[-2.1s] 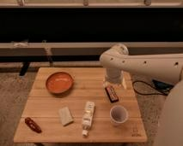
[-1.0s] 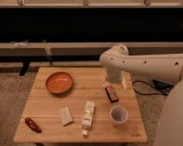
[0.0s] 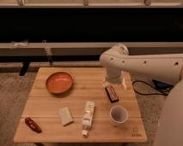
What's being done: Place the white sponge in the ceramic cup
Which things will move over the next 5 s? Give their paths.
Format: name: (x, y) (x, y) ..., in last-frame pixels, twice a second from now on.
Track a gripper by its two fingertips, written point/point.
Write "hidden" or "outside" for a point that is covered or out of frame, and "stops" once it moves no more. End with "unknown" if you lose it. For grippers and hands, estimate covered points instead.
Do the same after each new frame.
white sponge: (66, 116) (66, 116) (66, 116) (66, 116) (66, 116) (66, 116) (66, 116) (66, 116) (66, 116) (67, 115) (72, 110)
robot's right gripper: (104, 86)/(124, 89) (103, 86)/(124, 89) (90, 95)/(111, 93) (69, 112)/(91, 105) (53, 122)/(73, 110) (55, 117)/(74, 106) (58, 119)/(76, 108) (57, 122)/(75, 112) (59, 122)/(73, 113) (65, 118)/(69, 115) (72, 111)/(73, 110)

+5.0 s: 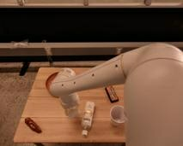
white sponge: (72, 110) (90, 104) (108, 97) (120, 98) (122, 102) (124, 105) (125, 107) (129, 114) (129, 116) (129, 117) (128, 117)
robot's right gripper: (72, 111)/(73, 110) (91, 107)/(92, 106) (107, 97)/(108, 97) (118, 98)/(120, 98) (119, 102)/(125, 101) (114, 105)/(132, 104) (112, 106)/(133, 106) (110, 106)/(130, 105) (109, 105)/(130, 104) (113, 96)/(134, 98) (118, 97)/(138, 102)

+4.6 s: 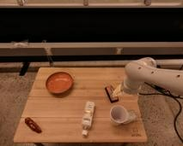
white sponge: (128, 117) (128, 117) (128, 117) (128, 117) (128, 117) (128, 117) (129, 118) (131, 115) (131, 109) (130, 107) (128, 110)
robot's right gripper: (114, 95)/(135, 98) (118, 98)/(139, 104) (124, 102)/(143, 110) (123, 104)/(142, 112) (123, 105)/(142, 113) (125, 108)/(138, 113) (130, 110)/(132, 111) (131, 108)/(132, 109) (131, 101)/(132, 102) (130, 94)/(132, 94) (127, 99)/(128, 99)

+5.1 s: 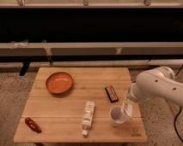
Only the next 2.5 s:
white sponge: (128, 110) (124, 113) (119, 116) (118, 117) (114, 115) (114, 114)
robot's right gripper: (126, 101)/(128, 101) (122, 107)/(123, 107) (108, 108)/(118, 108) (104, 105)/(126, 106) (108, 104)/(130, 105) (108, 101)/(130, 103)

